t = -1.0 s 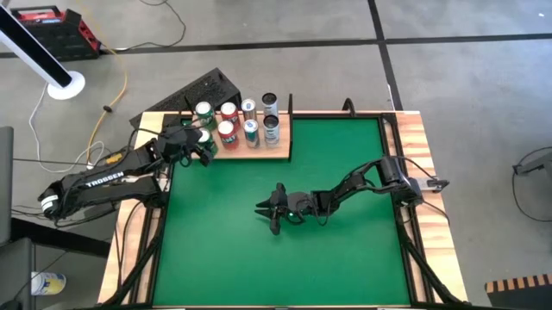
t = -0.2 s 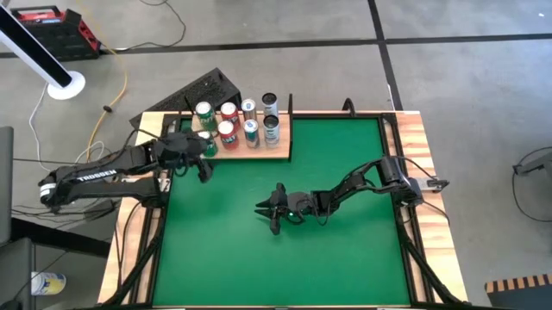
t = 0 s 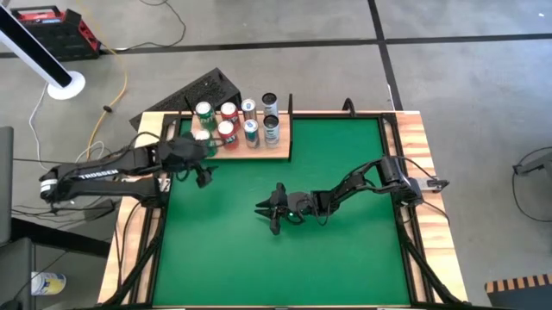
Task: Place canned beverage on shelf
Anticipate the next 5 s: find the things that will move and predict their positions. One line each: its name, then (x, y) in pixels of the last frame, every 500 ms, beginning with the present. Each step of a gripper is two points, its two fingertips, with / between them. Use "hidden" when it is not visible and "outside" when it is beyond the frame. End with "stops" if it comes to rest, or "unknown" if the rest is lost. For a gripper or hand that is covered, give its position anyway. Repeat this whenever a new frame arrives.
robot's left gripper: (213, 148)/(220, 165) (208, 150)/(210, 153) (205, 146)/(205, 146) (206, 144)/(206, 144) (212, 145)/(212, 145) (233, 170)/(233, 170) (226, 171)/(226, 171) (226, 179)/(226, 179) stops
robot's right gripper: (255, 211)/(256, 206) (255, 211)/(256, 206) (255, 213)/(256, 208) (255, 214)/(256, 208) (254, 211)/(255, 205) (277, 195)/(277, 188) (313, 169)/(313, 167) (320, 178)/(320, 178) (328, 176)/(328, 176) (332, 169)/(332, 168) (332, 169)/(332, 168)

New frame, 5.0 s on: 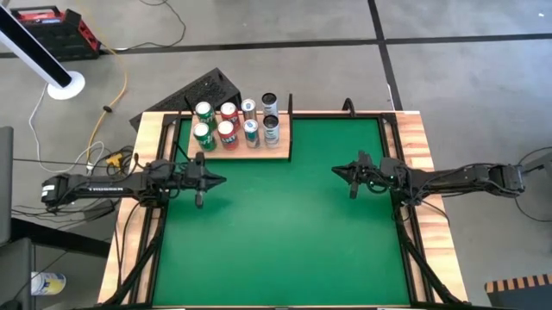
robot's left gripper: (226, 180)/(226, 180) (218, 176)/(218, 176) stops
robot's right gripper: (332, 169)/(332, 168) (333, 173)/(333, 171) (335, 181)/(335, 180) stops

